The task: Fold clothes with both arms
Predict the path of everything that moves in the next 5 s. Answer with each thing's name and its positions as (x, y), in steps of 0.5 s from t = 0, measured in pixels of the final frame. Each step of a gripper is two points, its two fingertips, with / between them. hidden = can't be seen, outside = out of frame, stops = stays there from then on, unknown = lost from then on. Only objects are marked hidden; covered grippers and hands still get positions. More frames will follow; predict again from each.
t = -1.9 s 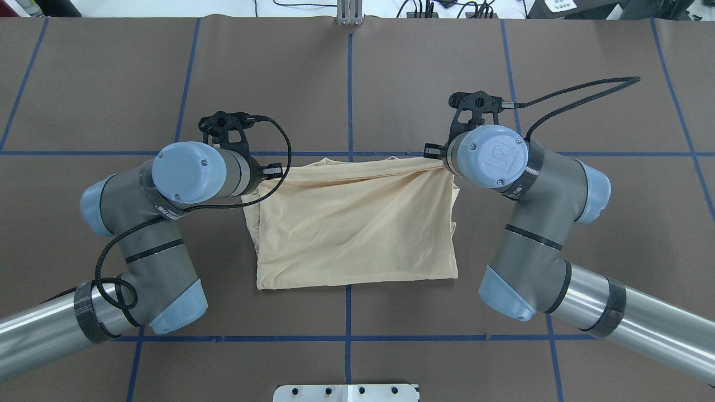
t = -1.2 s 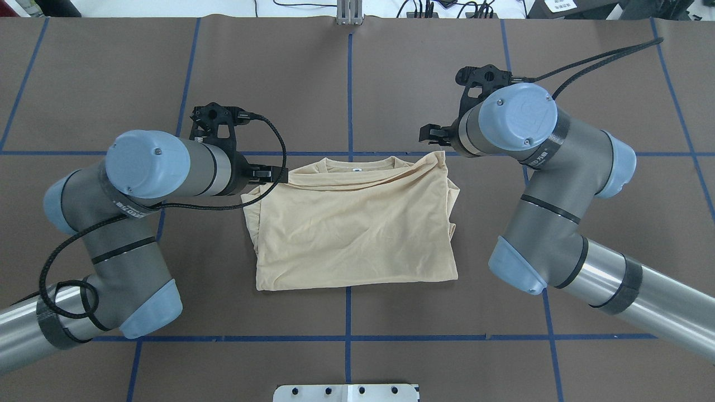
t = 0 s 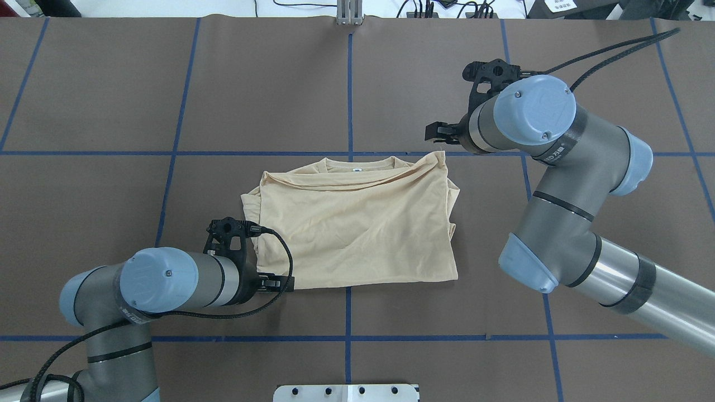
cream T-shirt: (353, 223) (353, 223) (353, 222) (341, 214) (308, 199) (287, 177) (271, 160) stops
robot's left gripper: (254, 279)/(290, 281) (265, 287)/(286, 289) (272, 273)/(273, 273) (238, 226)/(238, 226) (202, 158)/(202, 158) (223, 86)/(223, 86) (207, 75)/(221, 80) (182, 80)/(216, 92) (178, 82)/(212, 93) stops
robot's right gripper: (437, 139)/(480, 142) (436, 139)/(480, 142) (436, 139)/(480, 142) (436, 140)/(479, 143) (435, 140)/(478, 144) (434, 141)/(477, 144) (418, 143)/(461, 147) (351, 137)/(392, 146) (303, 149)/(343, 158) (294, 166)/(333, 171) (303, 178)/(341, 176)

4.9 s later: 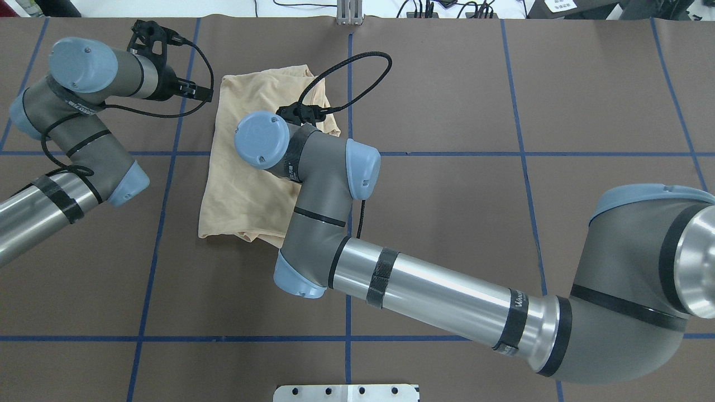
cream T-shirt: (271, 160) (271, 160) (272, 160) (273, 160) (274, 160) (274, 160) (274, 160) (274, 160) (274, 160) (292, 171) (323, 191)
robot's right gripper: (302, 176)/(341, 175) (307, 184)/(344, 179) (321, 184)/(357, 173) (351, 186)/(388, 172) (327, 175)/(366, 174) (313, 185)/(344, 193) (314, 192)/(332, 197) (314, 195)/(333, 200) (322, 197)/(326, 198) (330, 197)/(332, 197) (382, 217)/(384, 217)

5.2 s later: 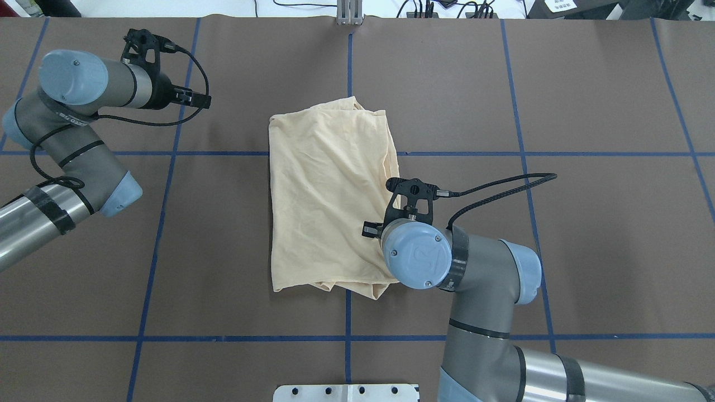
cream T-shirt: (335, 199) (344, 215) stops
robot's left gripper: (174, 91)/(209, 101) (177, 92)/(212, 102) (201, 120)/(234, 125) (237, 216)/(272, 215) (255, 290)/(292, 286) (266, 295)/(294, 292) (270, 295)/(294, 292) (273, 295)/(291, 292) (283, 295)/(284, 294) stops
robot's right gripper: (391, 231)/(393, 231) (395, 255)/(399, 256) (391, 238)/(424, 242) (399, 236)/(444, 241) (399, 235)/(444, 241) (399, 235)/(443, 240) (399, 235)/(444, 241) (400, 236)/(444, 241) (399, 238)/(444, 244) (390, 244)/(432, 250) (383, 248)/(419, 254)

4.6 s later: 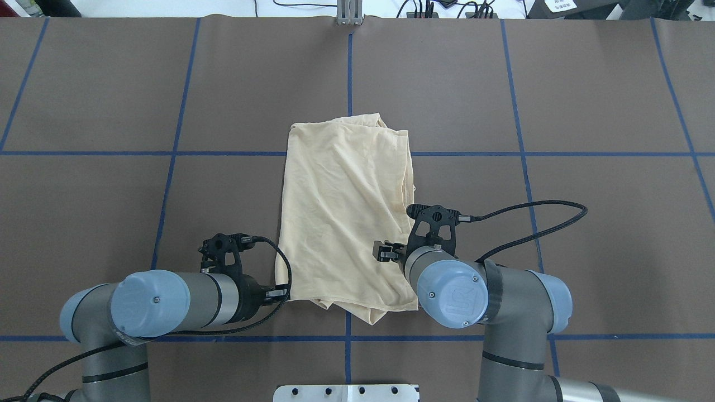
cream T-shirt: (345, 217) (345, 217) (345, 217) (345, 217) (345, 217) (346, 219) (348, 225) (349, 240) (351, 250) (353, 229) (354, 213)
robot's left gripper: (283, 294)/(284, 294) (283, 294)/(284, 293) (284, 294)/(285, 294) (285, 295)/(286, 294) (285, 294)/(286, 294) (285, 294)/(286, 294) (290, 293)/(291, 293) (288, 308)/(289, 308) (282, 314)/(283, 314) (292, 266)/(293, 266) (290, 201)/(291, 201)
robot's right gripper: (387, 246)/(426, 251) (381, 249)/(418, 255) (384, 251)/(412, 256) (384, 251)/(411, 256) (393, 251)/(401, 253) (397, 251)/(398, 252) (394, 249)/(396, 250) (395, 273)/(397, 274) (400, 273)/(402, 273) (406, 232)/(408, 232) (405, 204)/(407, 204)

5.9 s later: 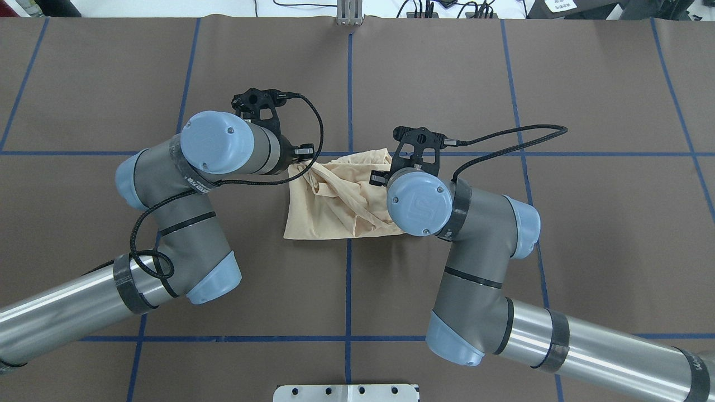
cream T-shirt: (353, 198) (353, 198) (353, 198) (353, 198) (354, 198) (357, 187) (361, 176) (363, 171) stops
robot's left gripper: (295, 158)/(297, 158) (260, 142)/(291, 142) (217, 131)/(257, 138) (215, 131)/(255, 138) (215, 129)/(254, 137) (213, 128)/(253, 135) stops
robot's right gripper: (398, 178)/(405, 179) (373, 161)/(409, 167) (343, 198)/(387, 199) (340, 207)/(378, 194) (347, 203)/(370, 193) (371, 170)/(372, 169) (370, 123)/(371, 123) (338, 119)/(367, 110) (318, 161)/(357, 151) (331, 193)/(364, 184) (347, 209)/(375, 202)

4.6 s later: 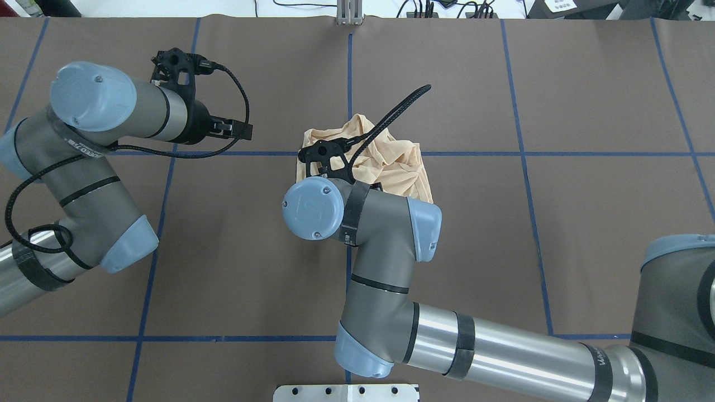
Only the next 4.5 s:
cream T-shirt: (363, 171) (363, 171) (363, 171) (363, 170) (362, 166) (369, 155) stops
robot's left gripper: (208, 129)/(248, 134) (208, 129)/(248, 134) (206, 129)/(246, 135) (203, 130)/(244, 136) (203, 130)/(244, 136) (205, 131)/(246, 138) (193, 137)/(234, 145) (109, 125)/(153, 143) outside/(3, 115) outside
robot's right gripper: (337, 200)/(368, 192) (348, 209)/(375, 203) (357, 202)/(359, 202) (365, 169)/(366, 169) (391, 113)/(392, 113) (392, 94)/(398, 93) (382, 79)/(420, 80) (471, 82)/(517, 79) (630, 111)/(677, 103) outside

